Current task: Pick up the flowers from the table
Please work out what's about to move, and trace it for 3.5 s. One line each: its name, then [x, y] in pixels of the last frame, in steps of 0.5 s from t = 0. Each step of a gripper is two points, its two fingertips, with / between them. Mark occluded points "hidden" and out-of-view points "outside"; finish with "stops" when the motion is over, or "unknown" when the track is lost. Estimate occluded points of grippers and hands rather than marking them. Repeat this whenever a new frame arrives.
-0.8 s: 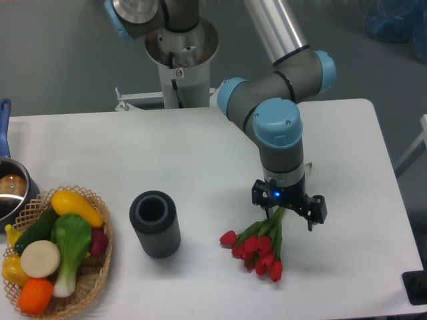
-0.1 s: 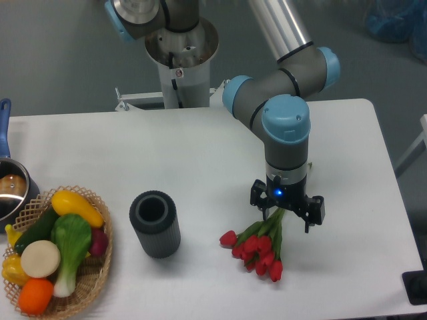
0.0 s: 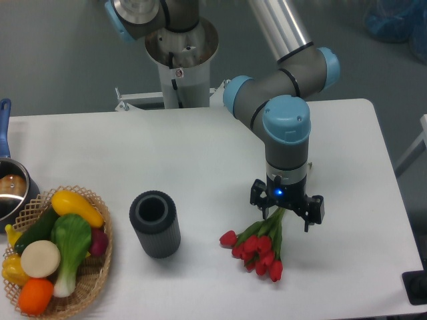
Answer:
red tulip bouquet: [268, 235] [268, 235] [268, 235] [268, 237] [271, 239] [276, 241] [272, 248] [250, 249]
gripper: [305, 228]/[267, 217] [299, 219]/[265, 204] [294, 228]/[262, 212] [282, 234]/[259, 221] [275, 230]/[268, 227] [286, 234]/[279, 231] [290, 234]/[281, 231] [262, 238]/[252, 234]

